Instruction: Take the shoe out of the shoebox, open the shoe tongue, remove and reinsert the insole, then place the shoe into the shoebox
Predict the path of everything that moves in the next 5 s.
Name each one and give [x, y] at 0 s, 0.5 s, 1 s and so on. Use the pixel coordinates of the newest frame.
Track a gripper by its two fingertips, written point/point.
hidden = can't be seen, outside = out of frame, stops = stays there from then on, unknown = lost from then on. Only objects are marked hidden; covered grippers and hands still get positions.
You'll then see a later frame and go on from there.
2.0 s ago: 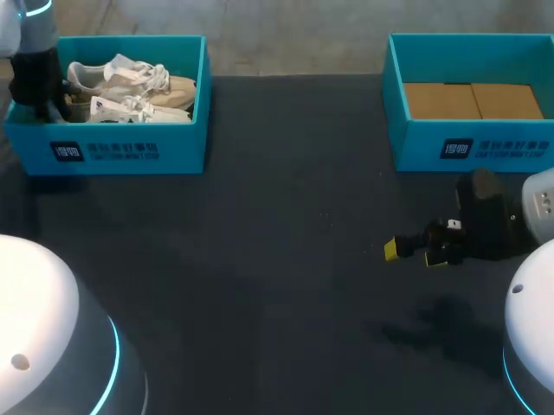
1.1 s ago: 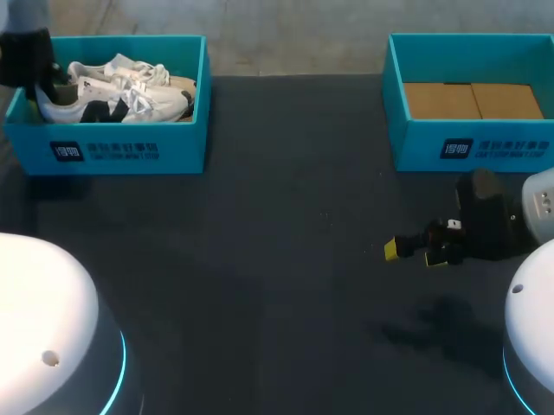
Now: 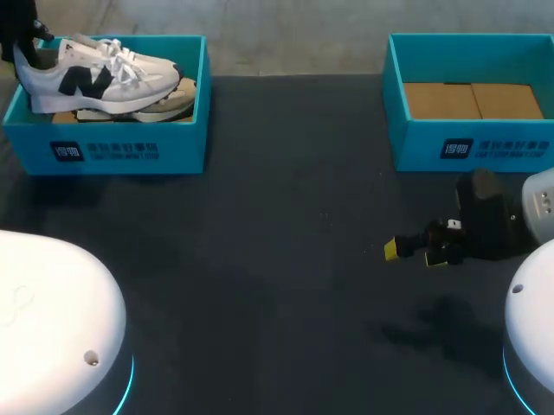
white sneaker with black logo: [98, 78] [98, 81] [101, 84] [113, 100] [134, 122] [167, 143] [218, 173] [246, 192] [261, 218] [269, 244] [275, 256]
robot's left gripper: [25, 76]/[19, 74] [25, 77]/[18, 75] [26, 81]/[19, 79] [33, 102]/[25, 100] [52, 124]/[44, 122] [78, 143]/[69, 142] [130, 171]/[121, 169] [156, 180]/[148, 178] [177, 205]/[170, 202] [190, 233]/[183, 231] [199, 248]/[192, 246]

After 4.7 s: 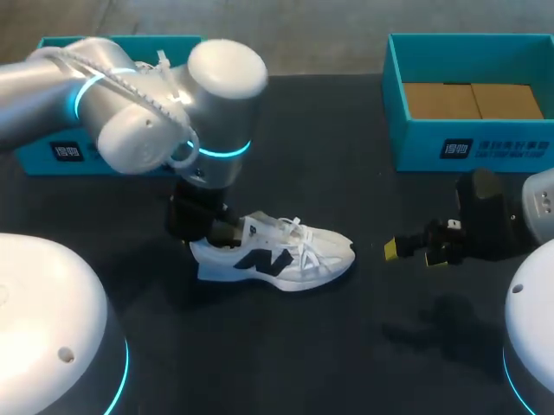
robot's left gripper: [194, 241]/[187, 238] [206, 252]/[192, 247] [221, 251]/[175, 243] [201, 228]/[152, 237] [183, 219]/[135, 236] [175, 226]/[129, 249] [157, 214]/[121, 248] [143, 198]/[121, 237] [139, 201]/[121, 241] [139, 201]/[121, 240] [151, 207]/[138, 246]

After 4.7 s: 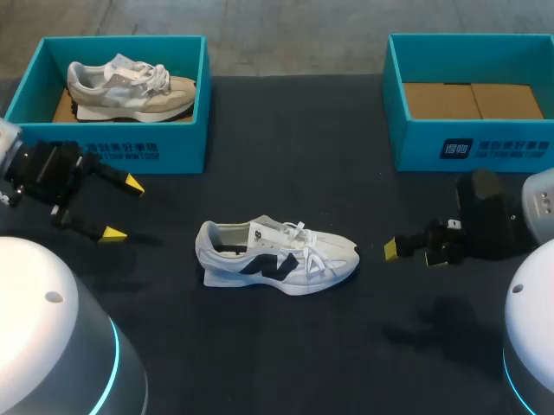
robot's left gripper: [140, 195]/[125, 234] [162, 211]/[152, 249] [189, 222]/[183, 259] [206, 229]/[201, 265] [218, 234]/[213, 269] [225, 239]/[220, 274] [228, 241]/[223, 272] stops
robot's right gripper: [388, 255]/[425, 260] [388, 255]/[425, 260] [388, 255]/[425, 260] [388, 255]/[425, 260] [388, 255]/[425, 260] [388, 255]/[425, 260] [388, 255]/[425, 260] [388, 255]/[425, 260] [388, 255]/[425, 260] [366, 239]/[407, 250] [335, 241]/[380, 254]

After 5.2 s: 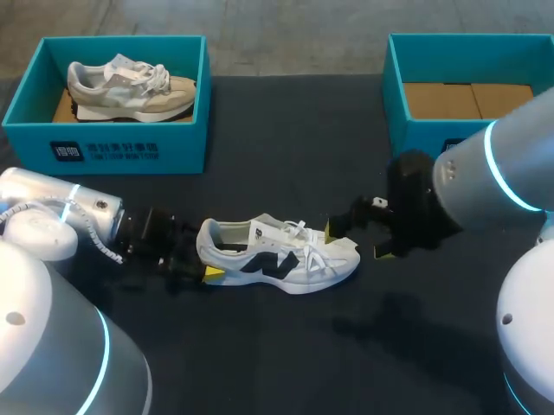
robot's right gripper: [328, 239]/[374, 252] [317, 239]/[364, 250] [284, 229]/[336, 237] [266, 220]/[317, 227] [265, 223]/[316, 229] [251, 223]/[300, 224] [229, 229]/[278, 226] [238, 239]/[284, 229] [260, 244]/[293, 232] [277, 234]/[284, 231] [301, 230]/[302, 229]

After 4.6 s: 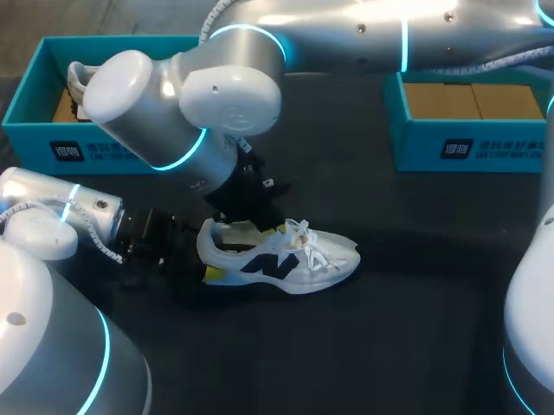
robot's right gripper: [282, 232]/[284, 231] [307, 230]/[308, 229] [329, 236]/[330, 236] [342, 252]/[344, 252] [324, 251]/[358, 247] [293, 229]/[345, 224] [250, 197]/[308, 194] [245, 207]/[302, 198] [245, 208]/[301, 197] [244, 209]/[300, 197] [238, 210]/[294, 198]

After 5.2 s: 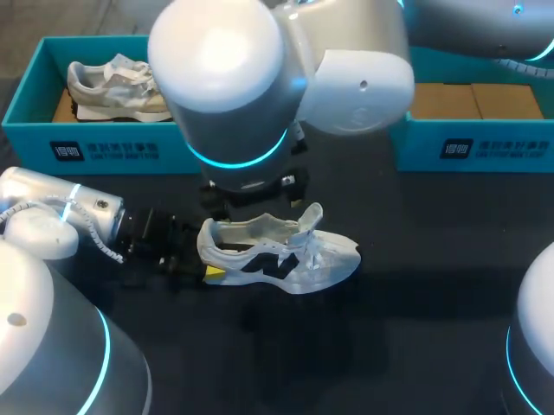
robot's right gripper: [231, 217]/[286, 202] [231, 227]/[273, 191] [232, 224]/[273, 188] [233, 232]/[257, 186] [244, 228]/[264, 185] [247, 223]/[262, 190] [249, 212]/[250, 211] [243, 219]/[243, 219] [248, 221]/[248, 221] [250, 234]/[250, 234] [253, 241]/[253, 241]

